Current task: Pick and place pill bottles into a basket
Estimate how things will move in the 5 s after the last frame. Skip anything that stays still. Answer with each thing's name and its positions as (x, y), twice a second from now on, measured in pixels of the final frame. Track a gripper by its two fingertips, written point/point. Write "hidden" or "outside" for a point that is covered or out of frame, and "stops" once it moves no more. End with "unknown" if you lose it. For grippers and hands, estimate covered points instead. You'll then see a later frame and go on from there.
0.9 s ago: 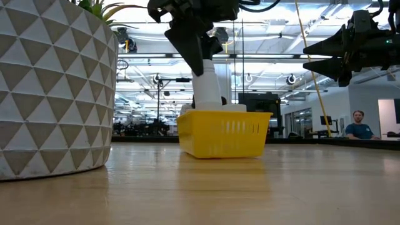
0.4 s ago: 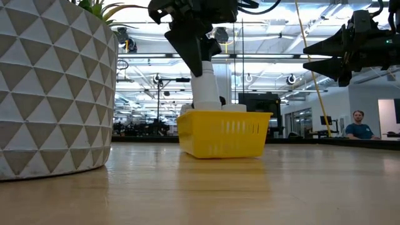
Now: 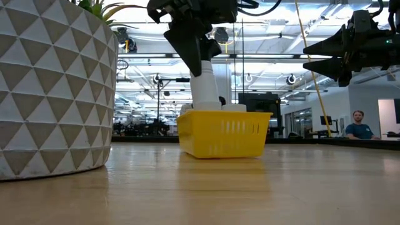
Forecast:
white pill bottle: (205, 89) (196, 106) (198, 107) (192, 117) (191, 123) (190, 128) stops
yellow plastic basket: (223, 133) (223, 134) (223, 134) (218, 134) (214, 134) (210, 134) stops
white pill bottle: (234, 130) (234, 130) (234, 130) (229, 129) (226, 130) (222, 130) stops
robot's left gripper: (212, 68)/(206, 62) (208, 83)/(201, 77) (210, 86)/(203, 79) (207, 92)/(200, 86) (201, 104)/(194, 98) (205, 105)/(193, 97) (215, 88)/(208, 73) (217, 9)/outside (162, 9)/outside (127, 43)/(122, 25) (116, 59)/(110, 41)
robot's right gripper: (305, 58)/(305, 70) (305, 58)/(305, 70) (305, 58)/(305, 70) (305, 58)/(305, 70) (305, 58)/(305, 70) (305, 58)/(305, 70) (305, 58)/(305, 70) (307, 45)/(305, 59) outside/(315, 12) (325, 1)/(315, 18) (324, 2)/(314, 19)

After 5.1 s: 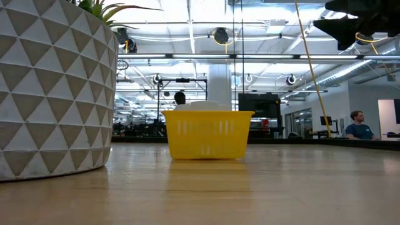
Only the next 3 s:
robot's left gripper: (116, 59)/(109, 42) (116, 66)/(111, 50) (116, 68)/(110, 54) (115, 71)/(108, 57) (117, 71)/(113, 59) (116, 69)/(109, 56) (114, 69)/(102, 56)
robot's right gripper: (324, 2)/(314, 19) (320, 26)/(310, 41) (319, 49)/(308, 62) (321, 53)/(309, 65) (322, 52)/(310, 65) (337, 44)/(317, 59) (331, 47)/(314, 61)

